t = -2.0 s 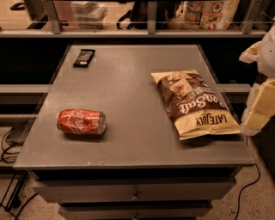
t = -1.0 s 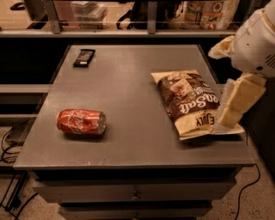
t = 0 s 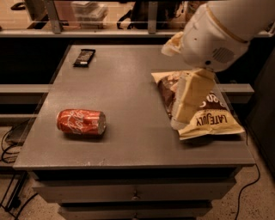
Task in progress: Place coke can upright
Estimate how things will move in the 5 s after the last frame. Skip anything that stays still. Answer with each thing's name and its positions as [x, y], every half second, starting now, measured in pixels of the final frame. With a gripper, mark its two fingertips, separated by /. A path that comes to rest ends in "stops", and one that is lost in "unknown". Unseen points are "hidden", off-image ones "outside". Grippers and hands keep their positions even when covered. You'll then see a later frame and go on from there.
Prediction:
robot gripper: [177, 126]/[164, 52] [148, 127]/[136, 54] [118, 123]/[115, 54] [114, 124]/[113, 55] [96, 124]/[99, 56] [73, 126]/[81, 58] [62, 130]/[69, 64] [64, 132]/[70, 68] [61, 134]/[68, 72] [60, 140]/[69, 81] [62, 144]/[73, 92]

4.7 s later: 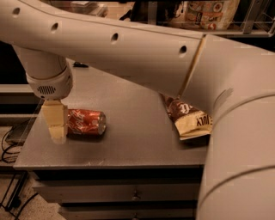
red Coca-Cola can: [81, 122] [81, 122] [82, 121] [83, 115] [82, 109] [82, 104] [82, 102] [69, 93] [59, 93] [52, 98] [45, 103]
robot gripper: [59, 141]/[69, 84] [63, 145]/[75, 95] [70, 140]/[76, 107] [71, 130]/[75, 105] [69, 124]/[74, 100] [66, 118]/[71, 93] [66, 113]/[70, 88] [50, 101]/[58, 75] [39, 99]/[49, 73] [32, 104]/[41, 77] [25, 109]/[34, 81]

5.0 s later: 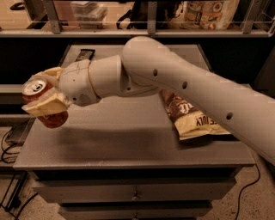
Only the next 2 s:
red Coca-Cola can: [45, 103] [42, 107] [43, 110] [45, 115] [46, 119]
robot gripper: [25, 109]/[34, 81] [22, 112]/[31, 84] [24, 114]/[33, 87] [27, 120]/[36, 93] [27, 128]/[37, 98]

